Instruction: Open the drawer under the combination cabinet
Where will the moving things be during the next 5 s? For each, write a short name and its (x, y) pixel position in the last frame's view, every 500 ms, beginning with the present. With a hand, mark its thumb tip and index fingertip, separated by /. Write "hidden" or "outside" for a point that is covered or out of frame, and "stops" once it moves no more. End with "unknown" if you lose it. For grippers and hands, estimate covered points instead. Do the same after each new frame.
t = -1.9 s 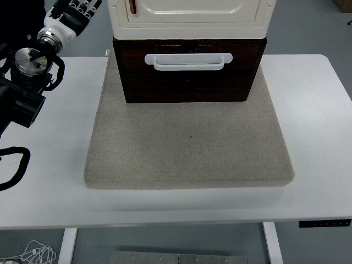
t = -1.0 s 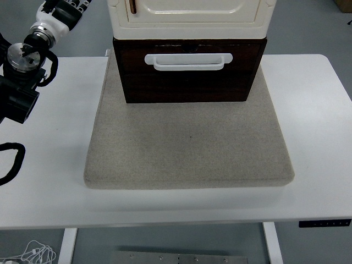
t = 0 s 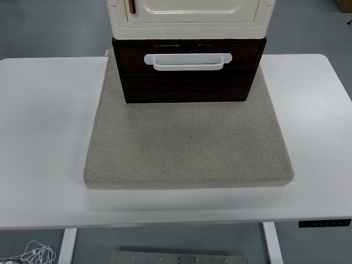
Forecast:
black and white robot hand: outside outside outside (228, 78)/(271, 30) (208, 81)/(241, 38) (191, 82)/(214, 45) (184, 88)/(205, 53) (182, 90)/(202, 56) (182, 89)/(202, 56) (182, 89)/(201, 56) (184, 95)/(202, 61)

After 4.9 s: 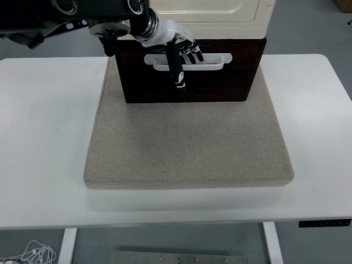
dark wooden drawer with white handle: (189, 58) (189, 58) (189, 59) (190, 63) (191, 67) (191, 69) (192, 70) (193, 73) stops
black and white robot hand: (184, 94)/(202, 61) (185, 96)/(203, 64) (185, 98)/(204, 65) (183, 103)/(205, 72) (182, 108)/(207, 79) (183, 111)/(211, 83) (186, 114)/(215, 86) (186, 118)/(216, 91) (185, 118)/(218, 92) (214, 101)/(254, 69) (299, 19)/(338, 0)

